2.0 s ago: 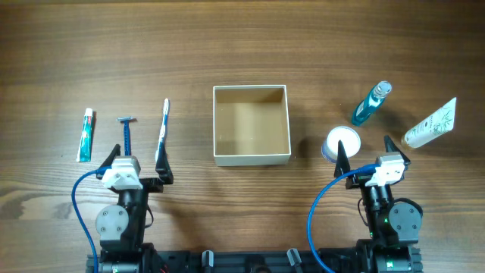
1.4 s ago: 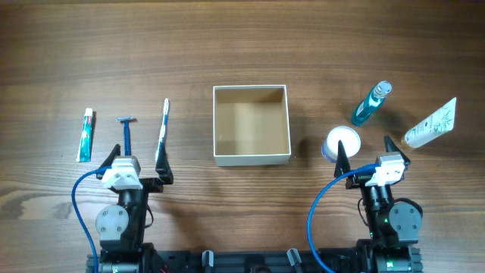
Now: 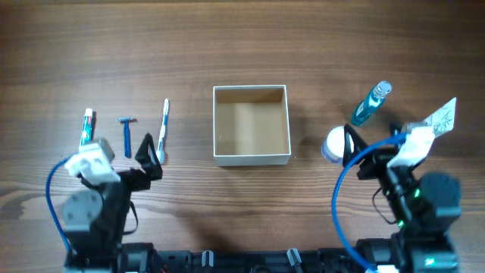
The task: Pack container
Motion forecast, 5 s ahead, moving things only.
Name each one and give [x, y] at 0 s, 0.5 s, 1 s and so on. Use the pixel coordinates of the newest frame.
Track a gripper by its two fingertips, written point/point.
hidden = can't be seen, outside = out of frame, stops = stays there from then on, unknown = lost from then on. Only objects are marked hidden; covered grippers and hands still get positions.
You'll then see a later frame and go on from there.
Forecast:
teal mouthwash bottle: [370, 105] hidden hidden hidden [381, 138] [380, 137] [379, 136] [379, 136] [379, 136] [379, 136] hidden
white tube with gold cap: [432, 125] [438, 125] [444, 126] [449, 126] [460, 147] [464, 155] stops
robot's left gripper: [106, 142]/[148, 135] [116, 140]/[156, 129] stops
robot's right gripper: [348, 125]/[390, 123] [339, 122]/[379, 127] [331, 131]/[366, 139] [327, 142]/[361, 150] [327, 144]/[360, 152] [328, 145]/[359, 152] [330, 146]/[357, 152] [330, 146]/[357, 152] [330, 146]/[357, 152] [330, 146]/[357, 152] [292, 98]/[323, 82]

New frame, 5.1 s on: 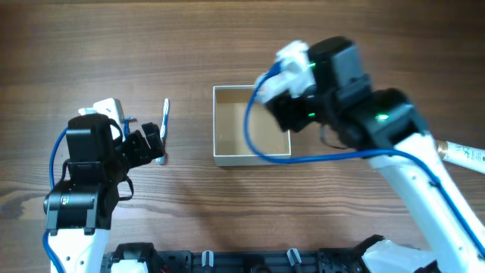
teal mouthwash bottle: hidden hidden [377, 131] [377, 131] [377, 132] [376, 133] [377, 131] [379, 123] [370, 114] [363, 106] [363, 106]
robot's right gripper: [269, 104]/[297, 83] [230, 108]/[256, 94] [229, 117]/[254, 106] [222, 116]/[254, 102] [309, 84]/[355, 83] [372, 131]/[401, 157] [375, 153]/[409, 161] [382, 142]/[416, 148] [367, 134]/[398, 131] [374, 115]/[405, 103] [374, 112]/[397, 137]

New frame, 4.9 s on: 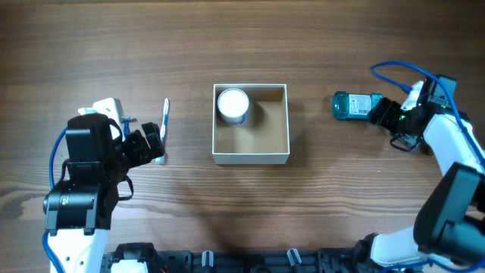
teal mouthwash bottle: [363, 106] [363, 106] [363, 106] [362, 110] [361, 114] [360, 111] [353, 84] [307, 84] [267, 98] [268, 99] [266, 103]
robot's right gripper: [370, 115]/[395, 132] [382, 93]/[394, 128] [384, 93]/[395, 126] [389, 95]/[399, 127] [386, 106]/[391, 120] [386, 109]/[389, 117] [384, 55]/[394, 61] [307, 57]/[320, 54] [254, 77]/[263, 71] [262, 73]/[272, 71] [250, 79]/[279, 73]

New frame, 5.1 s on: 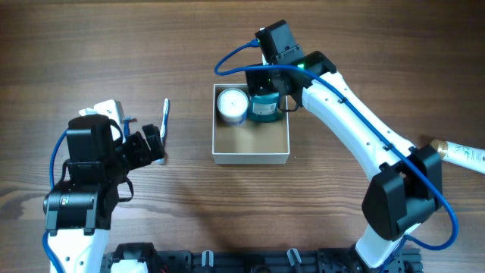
white tube with gold cap: [464, 155] [464, 155] [464, 155] [464, 155] [464, 155] [463, 156] [460, 148] [377, 121] [288, 93] [227, 111] [229, 106]
robot's right gripper: [250, 79]/[279, 73] [353, 40]/[383, 61] outside [481, 146]/[483, 181] [482, 146]/outside [482, 157]/[483, 171] [482, 150]/[482, 153] [392, 39]/[396, 39] [274, 74]/[276, 70] [214, 113]/[213, 109] [218, 97]/[217, 92]

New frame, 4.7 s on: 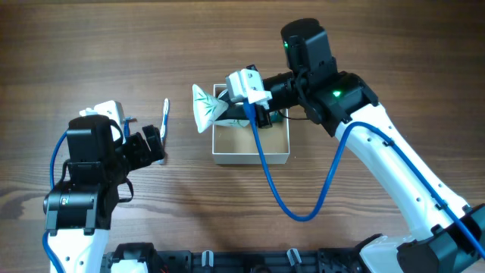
white tube with gold cap: [221, 111] [236, 102] [237, 106] [240, 108] [241, 112] [239, 117] [240, 118] [240, 118] [240, 118] [241, 120] [243, 126]
robot's right gripper: [209, 116]/[208, 111] [230, 96]/[229, 92] [227, 108]/[227, 104] [237, 108]/[237, 104] [241, 131]/[237, 100] [241, 130]/[236, 96] [279, 94]/[311, 82] [280, 106]/[325, 99] [231, 110]/[274, 106] [220, 112]/[259, 109] [231, 110]/[248, 108]

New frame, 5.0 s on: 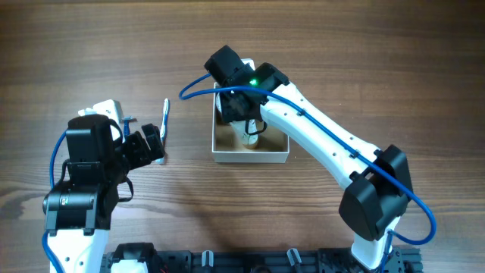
white tube with gold cap: [243, 126] [239, 129] [244, 129] [245, 130] [247, 130] [249, 129] [255, 119] [277, 105] stops
robot's left gripper: [117, 142]/[157, 130] [117, 142]/[157, 130] [117, 142]/[157, 130] [117, 142]/[157, 130] [117, 142]/[157, 130] [117, 142]/[157, 130] [117, 142]/[157, 130] [117, 142]/[157, 130] [117, 142]/[157, 130] [117, 142]/[157, 130] [116, 102]/[156, 89]
robot's right gripper: [231, 110]/[248, 108] [225, 112]/[256, 107] [226, 114]/[252, 108] [239, 127]/[264, 119] [235, 138]/[255, 121] [248, 130]/[255, 124] [255, 116]/[257, 116] [280, 101]/[282, 101] [275, 104]/[293, 99] [324, 52]/[361, 54] [338, 124]/[375, 133]

